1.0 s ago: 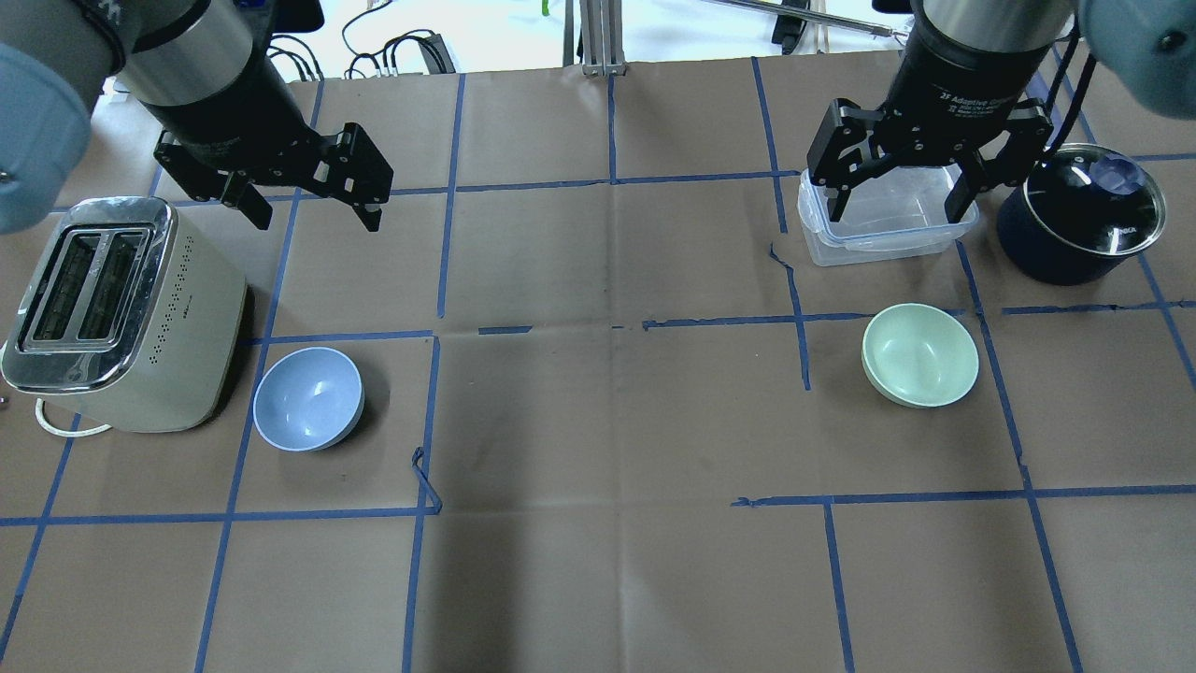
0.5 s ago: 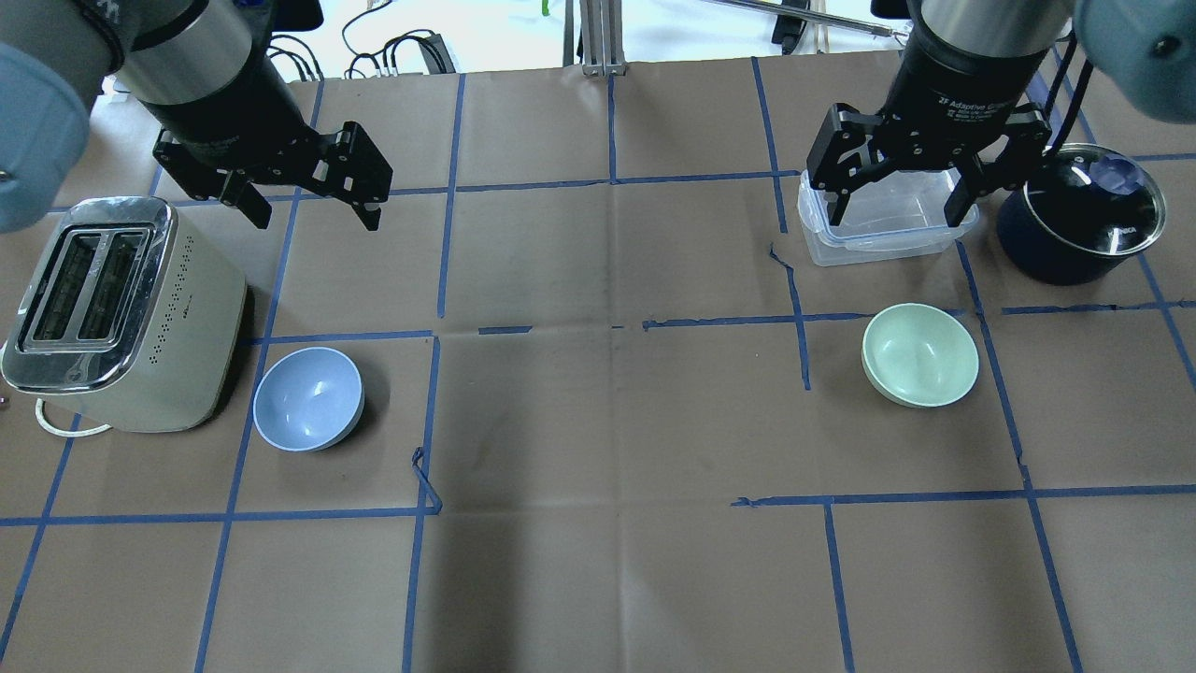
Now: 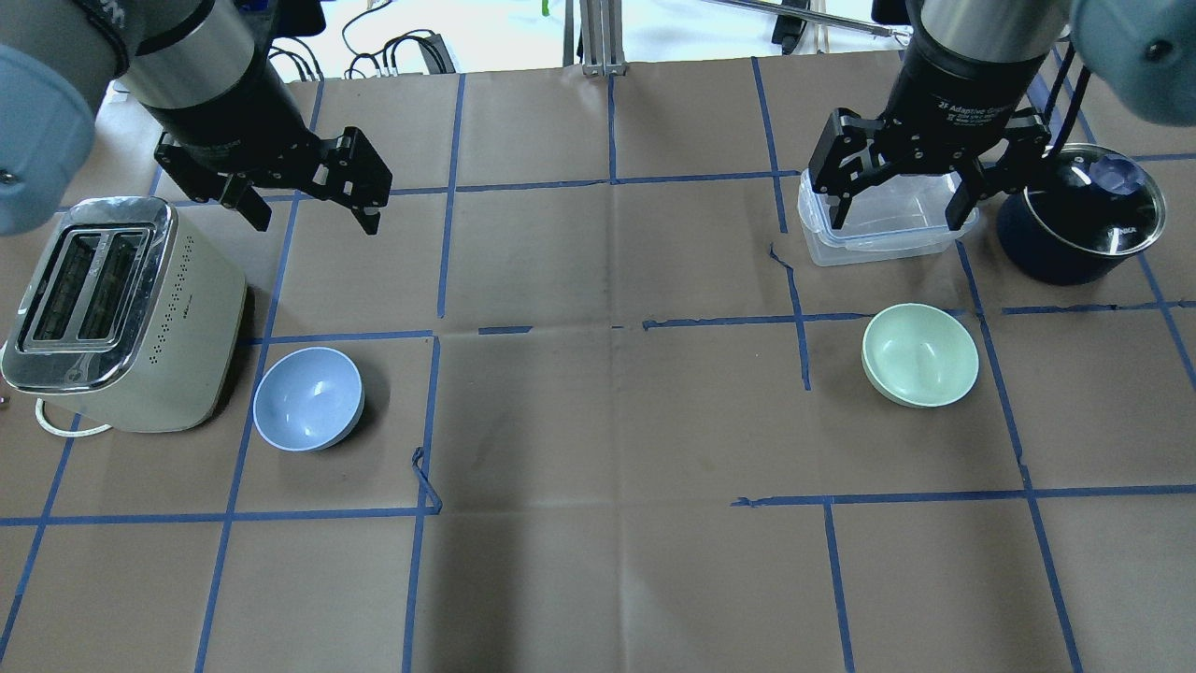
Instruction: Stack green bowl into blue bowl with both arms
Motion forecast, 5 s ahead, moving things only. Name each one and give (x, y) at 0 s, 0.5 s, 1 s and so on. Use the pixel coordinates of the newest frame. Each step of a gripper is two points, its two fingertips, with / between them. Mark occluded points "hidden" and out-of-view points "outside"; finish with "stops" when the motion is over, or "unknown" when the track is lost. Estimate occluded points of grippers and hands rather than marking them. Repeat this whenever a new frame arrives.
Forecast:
blue bowl: (308, 400) (308, 400) (308, 400) (308, 400) (308, 400) (320, 400) (377, 351) (509, 291) (578, 297) (596, 311) (605, 307)
green bowl: (919, 355) (919, 355) (919, 355) (919, 355) (919, 355) (922, 356) (932, 356) (941, 332) (938, 281) (931, 267) (924, 264)
robot's left gripper: (272, 224)/(372, 227) (280, 267)/(368, 269) (296, 356)/(372, 355) (322, 403)/(389, 401) (345, 416)/(390, 415) (366, 406)/(371, 406) (433, 343)/(436, 344) (562, 289)/(566, 290) (630, 299)/(634, 299) (637, 319)/(655, 322) (580, 270)/(648, 279)
robot's right gripper: (840, 220)/(947, 222) (955, 208)/(1059, 211) (1038, 249)/(1134, 255) (979, 319)/(1059, 322) (948, 353)/(1019, 351) (947, 365)/(1013, 362) (980, 370)/(984, 370) (994, 334)/(997, 333) (987, 282)/(991, 283) (984, 273)/(987, 274) (985, 273)/(989, 273)

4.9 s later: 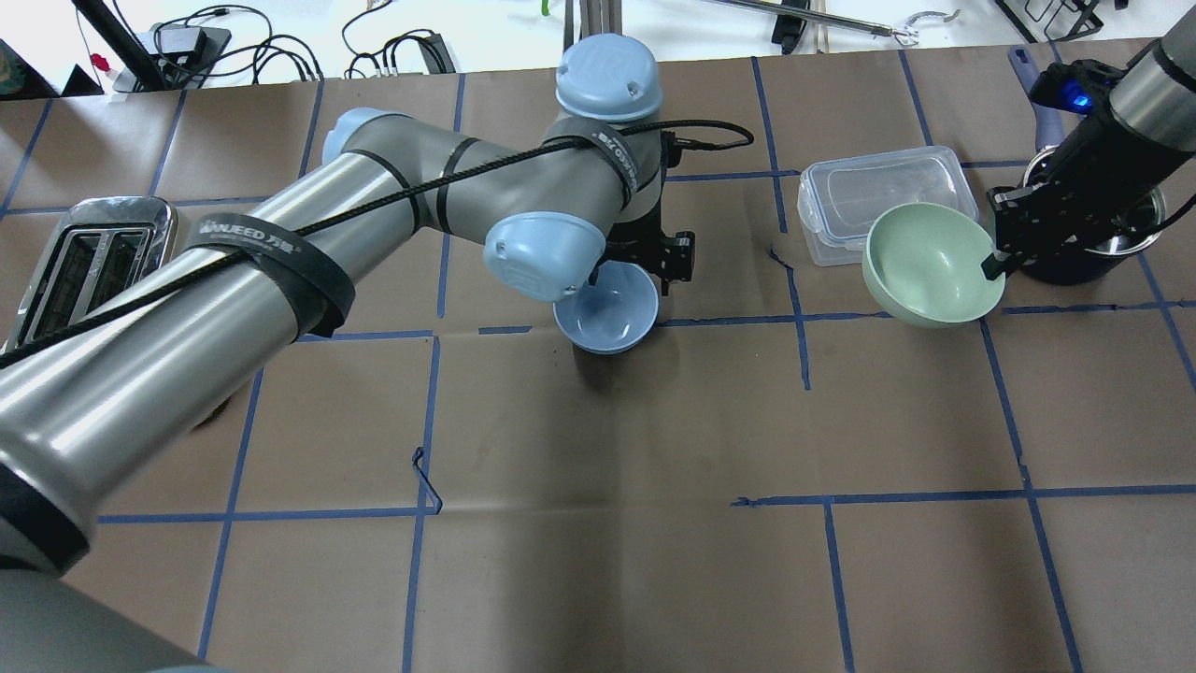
green bowl: (934, 265) (875, 257) (797, 255) (646, 264) (604, 282) (604, 288) (605, 294) stops
robot's left gripper: (598, 280)/(660, 289) (457, 231)/(541, 242) (337, 221)/(432, 226) (303, 221)/(399, 221) (297, 210)/(392, 211) (293, 212)/(388, 212) (291, 217)/(387, 217) stops
robot's right gripper: (987, 273)/(991, 274) (946, 269)/(950, 270) (818, 262)/(821, 263) (687, 283)/(690, 284) (654, 304)/(657, 305) (652, 305)/(655, 306) (645, 302)/(658, 306) (635, 260)/(694, 282) (691, 242)/(772, 267) (802, 253)/(903, 266) (841, 247)/(949, 255)

